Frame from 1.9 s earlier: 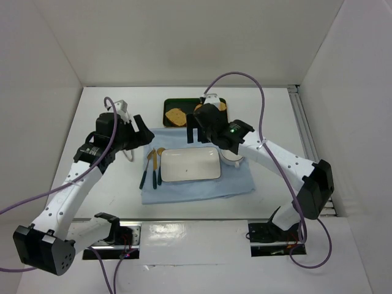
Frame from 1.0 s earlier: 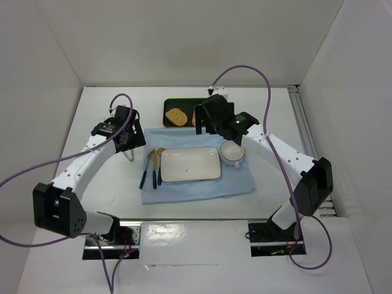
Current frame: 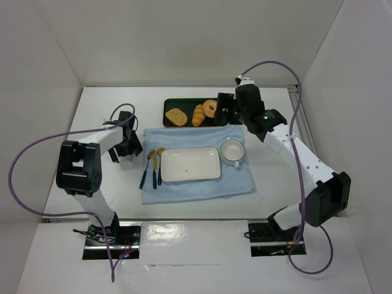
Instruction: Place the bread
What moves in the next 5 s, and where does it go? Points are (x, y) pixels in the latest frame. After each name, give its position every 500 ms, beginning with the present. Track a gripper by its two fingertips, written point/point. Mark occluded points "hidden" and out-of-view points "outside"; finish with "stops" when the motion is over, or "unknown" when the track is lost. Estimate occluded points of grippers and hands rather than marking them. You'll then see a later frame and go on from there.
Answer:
metal tongs: (124, 138) (126, 138) (125, 137) (125, 138) (132, 112) (165, 106) (192, 102) (197, 110) stops
robot's left gripper: (119, 161)/(135, 155) (122, 150)/(138, 144) (119, 144)/(133, 138) (122, 142)/(130, 139) (126, 118)/(136, 114) (161, 113)/(170, 111) (186, 109)/(195, 107) (190, 116)/(199, 114) (186, 115)/(196, 114) stops
robot's right gripper: (215, 115)/(237, 116) (219, 113)/(241, 114) (220, 112)/(242, 113) (220, 112)/(242, 113) (217, 112)/(238, 114) (219, 113)/(240, 115) (227, 112)/(248, 115) (232, 112)/(253, 116) stops

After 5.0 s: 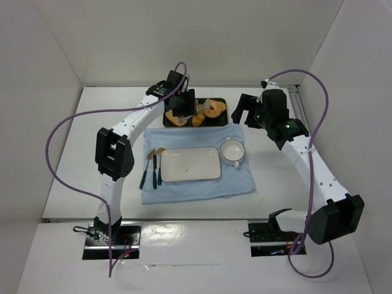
metal tongs: (195, 111) (197, 111) (198, 111) (197, 113) (189, 111) (177, 135) (167, 160) (170, 170) (171, 169) (171, 167) (157, 149)
round bagel: (212, 108) (212, 108) (213, 108) (213, 108) (210, 106) (201, 128) (193, 153) (192, 165) stops
robot's left gripper: (186, 116)/(197, 115) (188, 118)/(197, 117) (191, 116)/(200, 115) (193, 120)/(198, 120) (186, 117)/(191, 116) (174, 140)/(179, 140) (164, 167)/(169, 167) (166, 176)/(171, 176) (166, 175)/(172, 176) (164, 171)/(174, 171) (153, 155)/(163, 155)
robot's right gripper: (233, 115)/(254, 119) (233, 115)/(254, 119) (235, 114)/(255, 119) (235, 114)/(255, 119) (234, 113)/(254, 118) (230, 100)/(250, 106) (226, 95)/(245, 100) stops

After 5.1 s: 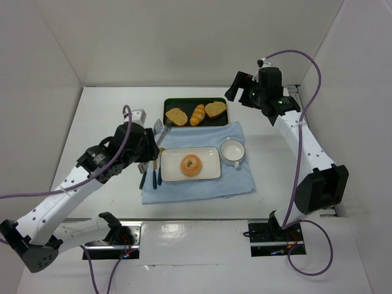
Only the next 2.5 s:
metal tongs: (154, 145) (123, 134) (123, 135) (125, 142) stops
robot's left gripper: (148, 150)/(159, 149) (119, 141)/(129, 137) (120, 145)/(129, 142) (122, 147)/(131, 144) (119, 148)/(128, 145) (115, 149)/(131, 144)
robot's right gripper: (226, 94)/(245, 100) (226, 102)/(245, 108) (230, 103)/(249, 108) (233, 103)/(252, 109) (233, 104)/(252, 110) (231, 106)/(250, 112)

